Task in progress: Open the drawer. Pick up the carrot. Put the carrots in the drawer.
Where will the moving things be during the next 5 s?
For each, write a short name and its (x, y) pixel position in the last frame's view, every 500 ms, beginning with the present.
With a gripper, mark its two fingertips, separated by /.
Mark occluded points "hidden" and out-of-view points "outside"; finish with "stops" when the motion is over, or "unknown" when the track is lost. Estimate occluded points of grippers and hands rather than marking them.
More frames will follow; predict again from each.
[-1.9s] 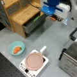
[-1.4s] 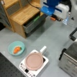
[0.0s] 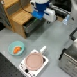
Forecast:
gray drawer: (33, 21) (33, 21) (33, 21) (33, 21) (33, 21) (33, 21) (33, 21) (33, 21) (34, 21) (35, 22) (36, 22)
green toy cucumber: (37, 19) (37, 19) (37, 19) hidden hidden (37, 19) (37, 19) (37, 19) (37, 19) (37, 20) (39, 21)
gripper: (40, 18)/(48, 23) (37, 18)/(45, 22) (36, 18)/(44, 22) (36, 20)/(44, 24) (36, 18)/(43, 22) (38, 16)/(46, 20) (39, 19)/(46, 23) (38, 20)/(45, 24) (39, 20)/(46, 24) (40, 21)/(47, 25) (41, 21)/(49, 26)

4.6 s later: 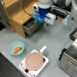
gray drawer: (35, 22) (36, 23) (38, 24) (38, 24) stops
green toy cucumber: (38, 20) (40, 21) (41, 22) (42, 23) stops
gripper: (40, 21)/(47, 25) (42, 22)/(49, 26) (44, 23)/(52, 27) (44, 23)/(53, 28) (45, 24)/(53, 29) (40, 21)/(48, 26) (40, 20)/(47, 25) (39, 20)/(47, 25) (37, 21)/(45, 26) (37, 21)/(45, 26) (37, 22)/(45, 27)

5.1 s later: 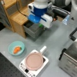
gripper: (35, 23)/(43, 28) (33, 24)/(41, 29) (31, 25)/(38, 30) (29, 26)/(37, 31) (26, 31)/(34, 36) (25, 33)/(32, 38) (24, 35)/(31, 41) (23, 36)/(30, 41) (21, 37)/(28, 42) (18, 38)/(25, 43) (16, 40)/(23, 45)

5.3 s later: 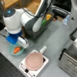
gripper: (16, 41)/(23, 46) (16, 42)/(23, 47) (17, 43)/(23, 49) (16, 44)/(23, 49) (14, 43)/(21, 49) (13, 43)/(20, 48) (10, 45)/(17, 50) (11, 45)/(18, 50) (11, 45)/(18, 51) (12, 46)/(19, 51) (12, 46)/(19, 52)

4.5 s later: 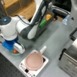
orange toy carrot: (17, 50) (17, 50) (17, 50) (17, 50) (17, 50) (17, 50) (17, 51) (18, 51) (19, 52) (20, 51) (21, 50)
turquoise bowl: (16, 48) (16, 48) (16, 49) (16, 49) (17, 49) (17, 49) (17, 49) (17, 49) (17, 49) stops
gripper: (12, 46)/(19, 51) (12, 46)/(19, 52) (13, 47)/(19, 52) (13, 47)/(19, 52) (13, 47)/(20, 52) (14, 47)/(20, 52) (14, 47)/(21, 52) (18, 50)/(21, 52) (19, 50)/(21, 52) (20, 50)/(22, 52) (21, 47)/(24, 50)

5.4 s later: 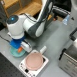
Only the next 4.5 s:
orange toy carrot: (21, 49) (23, 47) (26, 46) (26, 46) (26, 45) (26, 43) (30, 40) (33, 36) (35, 35) (35, 32)
gripper: (21, 46)/(24, 49) (22, 44)/(25, 46) (25, 43)/(28, 46) (26, 43)/(29, 46) (26, 43)/(29, 46) (26, 41)/(29, 43) (29, 38)/(32, 41) (33, 33)/(37, 35) (34, 33)/(38, 35) (33, 29)/(37, 31)

